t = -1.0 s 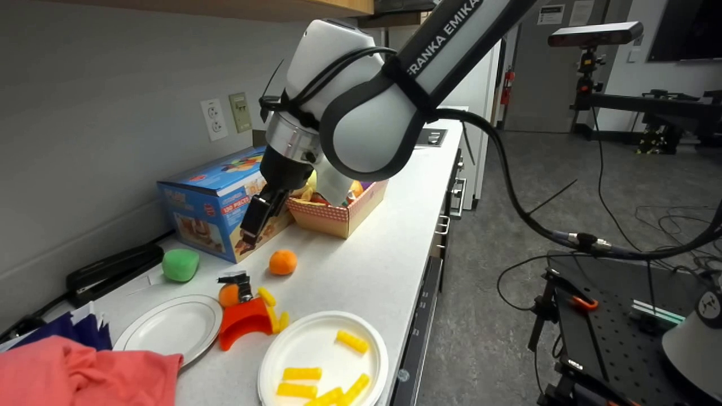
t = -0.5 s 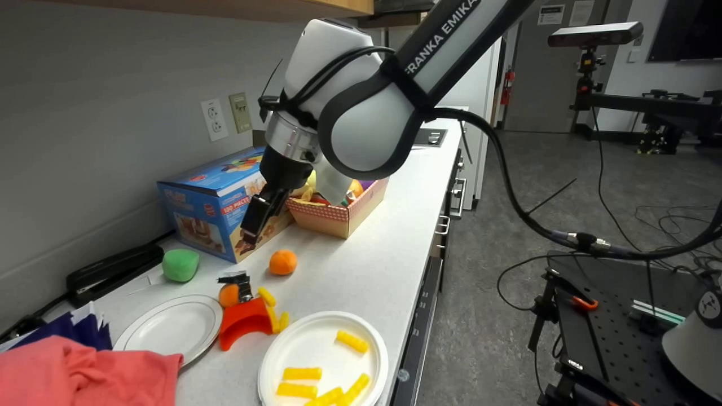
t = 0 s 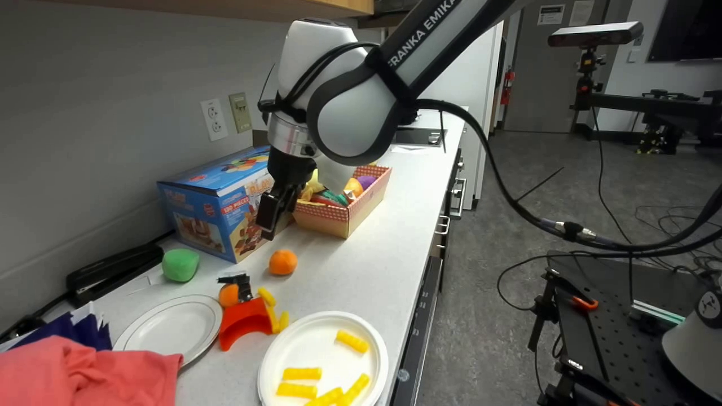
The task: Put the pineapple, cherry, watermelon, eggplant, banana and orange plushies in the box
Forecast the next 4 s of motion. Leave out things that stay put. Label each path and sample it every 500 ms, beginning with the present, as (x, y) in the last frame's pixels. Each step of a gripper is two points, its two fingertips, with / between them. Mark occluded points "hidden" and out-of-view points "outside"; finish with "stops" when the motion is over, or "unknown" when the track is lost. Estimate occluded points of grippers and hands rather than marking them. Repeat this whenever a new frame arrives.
orange plushie: (283, 263) (285, 261) (286, 260) (287, 255) (286, 222) (314, 183) (338, 175) (349, 187) (351, 192)
gripper: (288, 210)/(268, 236) (284, 231)/(265, 257) (286, 245)/(270, 269) (284, 252)/(278, 260) (273, 223)/(270, 228) (304, 177)/(301, 180) (340, 157)/(331, 164) (345, 157)/(324, 176) (341, 160)/(319, 181)

